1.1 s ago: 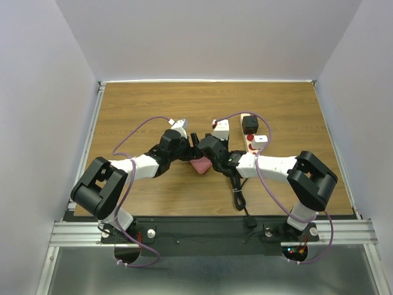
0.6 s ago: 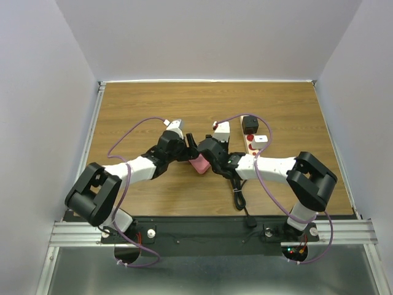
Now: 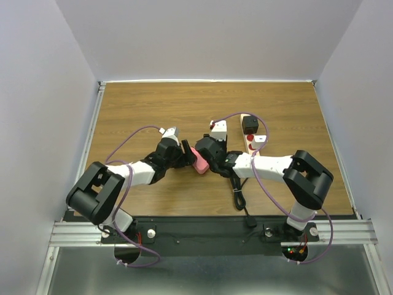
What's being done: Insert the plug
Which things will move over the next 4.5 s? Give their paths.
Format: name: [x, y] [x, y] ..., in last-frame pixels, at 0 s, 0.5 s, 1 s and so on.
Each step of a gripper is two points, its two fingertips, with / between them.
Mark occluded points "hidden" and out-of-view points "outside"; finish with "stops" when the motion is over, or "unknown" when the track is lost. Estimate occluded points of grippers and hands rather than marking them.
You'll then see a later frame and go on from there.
robot's left gripper: [183, 159]/[196, 157] [189, 157]/[198, 155] [190, 157]/[198, 155] [190, 157]/[198, 155] [191, 157]/[198, 155] [177, 149]/[194, 146] [149, 132]/[168, 127] [133, 129]/[154, 122] [122, 133]/[145, 125] [115, 131]/[138, 121]
robot's right gripper: [208, 146]/[217, 146] [210, 148]/[219, 148] [211, 149]/[220, 150] [211, 150]/[220, 151] [211, 154]/[220, 155] [209, 152]/[218, 153] [203, 154]/[221, 151] [214, 132]/[238, 130] [269, 120]/[291, 127] [285, 118]/[307, 128]

